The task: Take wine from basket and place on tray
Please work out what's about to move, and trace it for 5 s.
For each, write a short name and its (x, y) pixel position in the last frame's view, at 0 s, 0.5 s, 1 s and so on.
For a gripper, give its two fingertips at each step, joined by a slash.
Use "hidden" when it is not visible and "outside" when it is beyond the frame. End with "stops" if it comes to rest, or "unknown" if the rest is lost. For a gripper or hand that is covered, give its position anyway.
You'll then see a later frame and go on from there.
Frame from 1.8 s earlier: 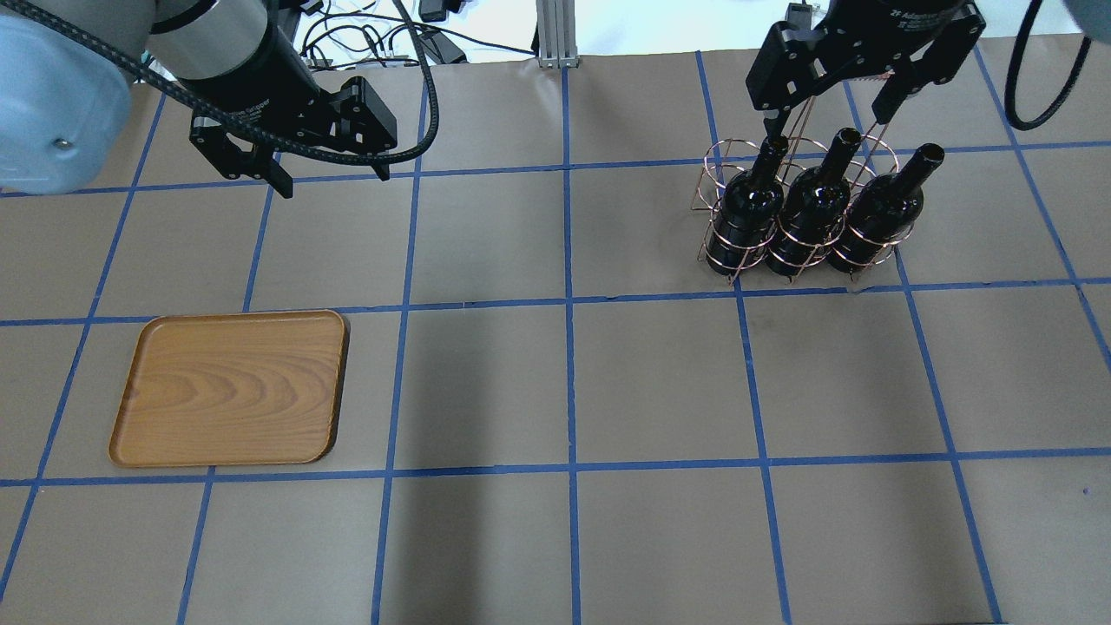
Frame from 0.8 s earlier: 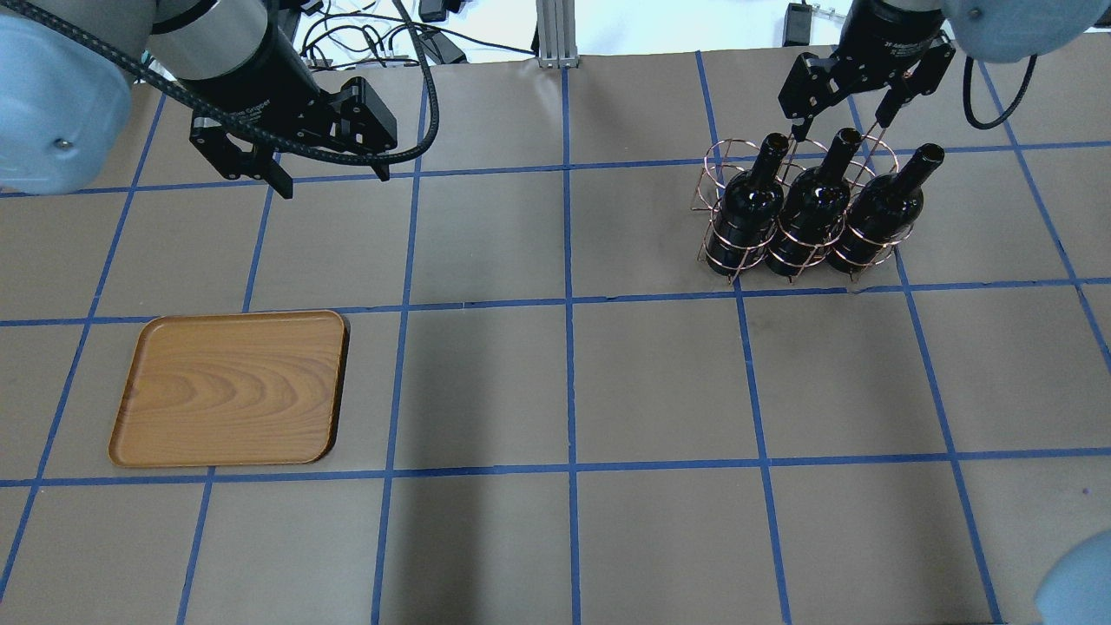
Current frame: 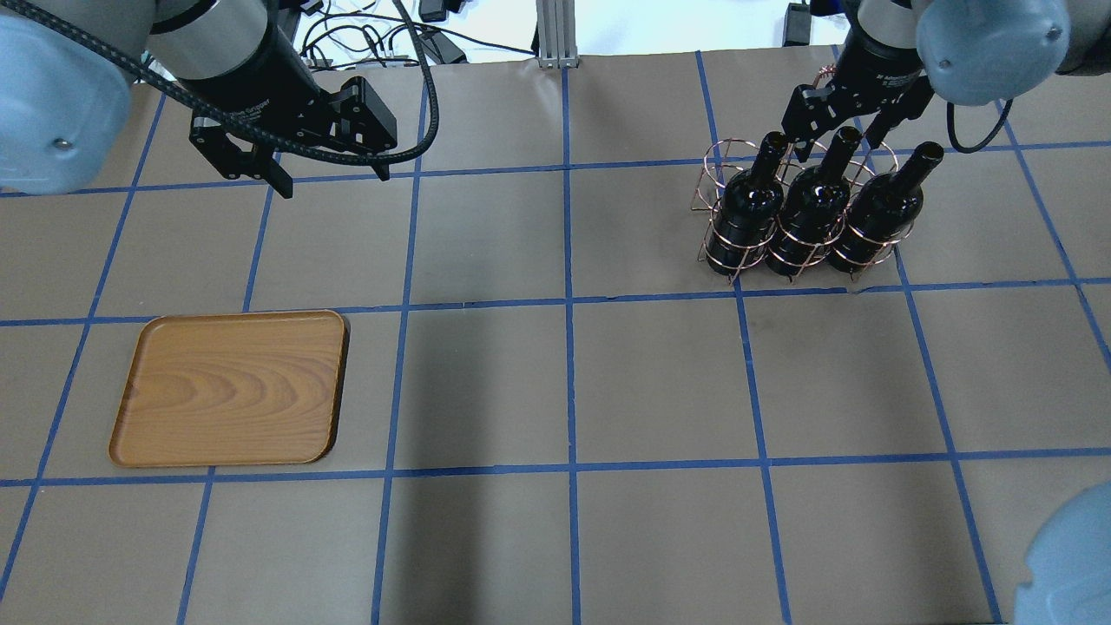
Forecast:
dark wine bottle: (812, 207) (812, 207) (813, 206) (818, 201) (830, 192) (856, 178) (791, 211) (660, 259) (554, 290) (520, 316) (519, 333)
robot's right gripper: (802, 155)/(872, 141) (817, 160)/(862, 151) (826, 163)/(862, 155) (831, 157)/(858, 152) (853, 139)/(881, 133) (892, 113)/(925, 107) (850, 140)/(888, 136) (653, 216)/(688, 216) (532, 255)/(562, 258) (497, 288)/(526, 291) (497, 304)/(525, 307)

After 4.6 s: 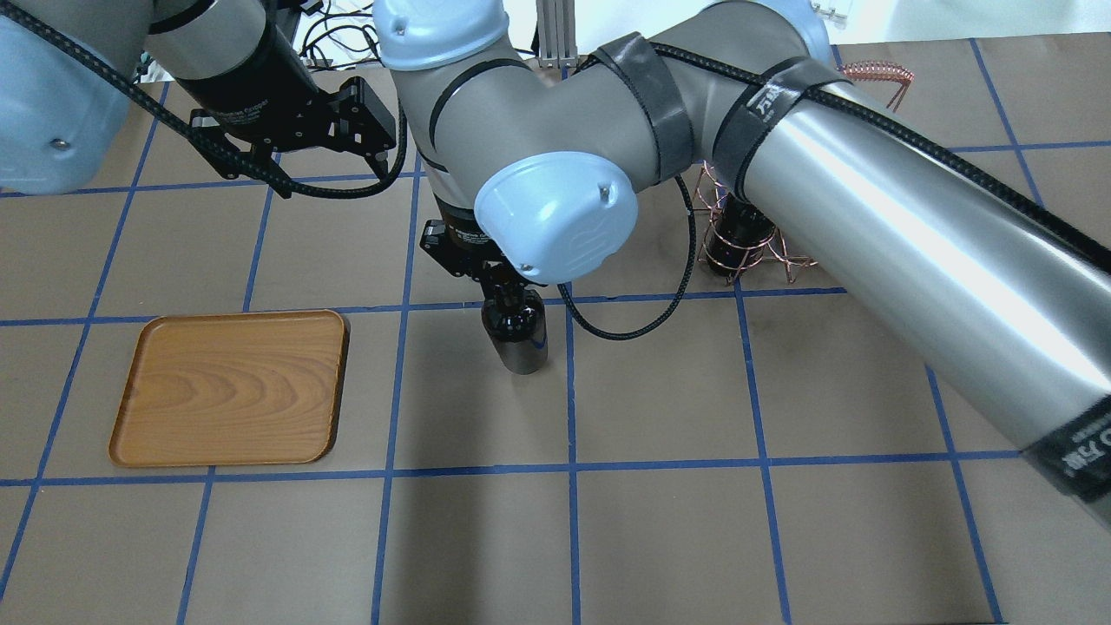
dark wine bottle: (516, 323) (520, 335) (521, 337) (521, 337) (521, 337) (518, 336) (506, 333) (494, 329) (386, 324) (282, 325) (230, 335)
robot's left gripper: (292, 192)/(380, 175) (291, 191)/(380, 175) (291, 191)/(380, 174) (297, 190)/(385, 171) (395, 221)/(480, 202) (474, 297)/(553, 288) (494, 301)/(542, 298) (479, 290)/(508, 290) (367, 275)/(398, 277) (175, 275)/(207, 276) (99, 293)/(127, 294)
robot's right gripper: (495, 292)/(523, 296) (498, 305)/(526, 309) (481, 286)/(545, 295) (578, 201)/(670, 205) (761, 161)/(861, 152) (803, 157)/(905, 145) (788, 151)/(889, 140) (787, 143)/(887, 132) (793, 141)/(894, 130) (798, 149)/(899, 138) (796, 155)/(896, 144)

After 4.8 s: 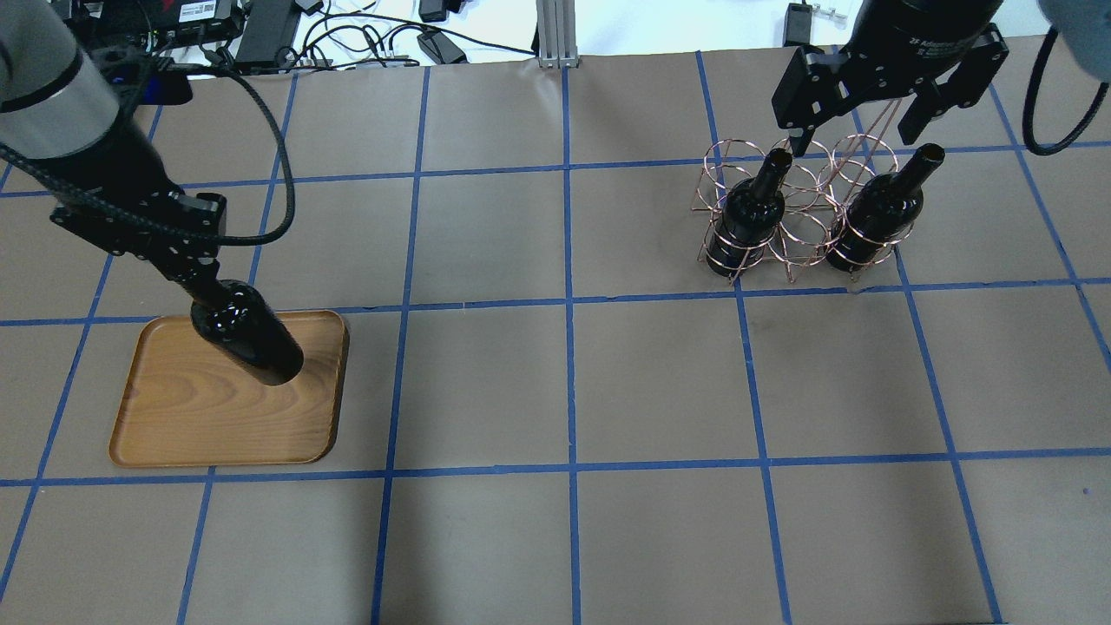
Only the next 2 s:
dark wine bottle: (243, 328) (216, 343) (189, 357) (177, 367) (179, 368)
robot's left gripper: (124, 287)/(154, 287) (100, 299)/(127, 300) (92, 322)/(119, 322) (93, 320)/(123, 321) (37, 274)/(122, 272)
robot's right gripper: (796, 153)/(897, 143) (796, 155)/(896, 144) (794, 145)/(894, 134) (793, 135)/(892, 124) (802, 139)/(878, 130)

